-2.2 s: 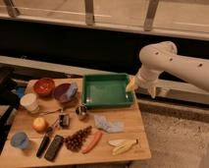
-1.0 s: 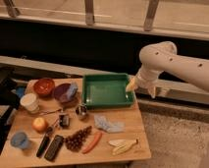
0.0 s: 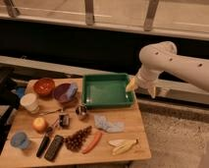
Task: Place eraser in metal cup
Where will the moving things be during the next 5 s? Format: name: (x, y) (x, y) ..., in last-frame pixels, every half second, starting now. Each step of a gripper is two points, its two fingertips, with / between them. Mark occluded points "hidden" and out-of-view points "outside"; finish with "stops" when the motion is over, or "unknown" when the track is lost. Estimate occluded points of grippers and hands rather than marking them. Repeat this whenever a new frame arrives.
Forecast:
robot's right gripper: (130, 91)/(154, 96) (119, 93)/(143, 96) (93, 98)/(117, 98) (93, 98)/(117, 98) (77, 106)/(101, 104) (59, 120)/(84, 116) (58, 122)/(83, 117) (50, 123)/(75, 116) (46, 131)/(70, 123) (47, 133)/(70, 125) (50, 135)/(73, 128)

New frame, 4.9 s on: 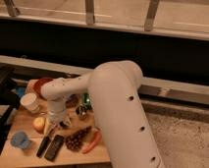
black eraser: (54, 148) (54, 148) (54, 148) (54, 148) (53, 150) (54, 150) (59, 140) (65, 127) (68, 116) (73, 107) (80, 100)
robot's right gripper: (48, 134)/(71, 127) (50, 137)/(73, 132) (50, 138)/(73, 132) (50, 138)/(72, 133) (53, 142)/(63, 139) (57, 139)/(59, 139) (63, 128)/(64, 127) (73, 112)/(74, 112) (77, 97)/(79, 97) (80, 100)/(82, 100) (85, 89)/(86, 88)

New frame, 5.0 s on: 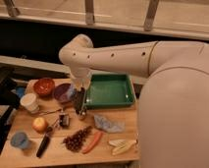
black eraser: (80, 100) (83, 93) (84, 98) (84, 102) (83, 104) (83, 105) (82, 105) (83, 106) (83, 106) stops
robot's right gripper: (85, 89)/(86, 88) (87, 81)/(89, 80) (91, 87)/(92, 87) (92, 91)/(93, 91) (91, 92)/(92, 92) (89, 94)/(91, 94) (90, 95)/(92, 95) (91, 95)/(92, 95) (89, 95)/(91, 95) (81, 98)/(96, 96) (77, 98)/(98, 95)

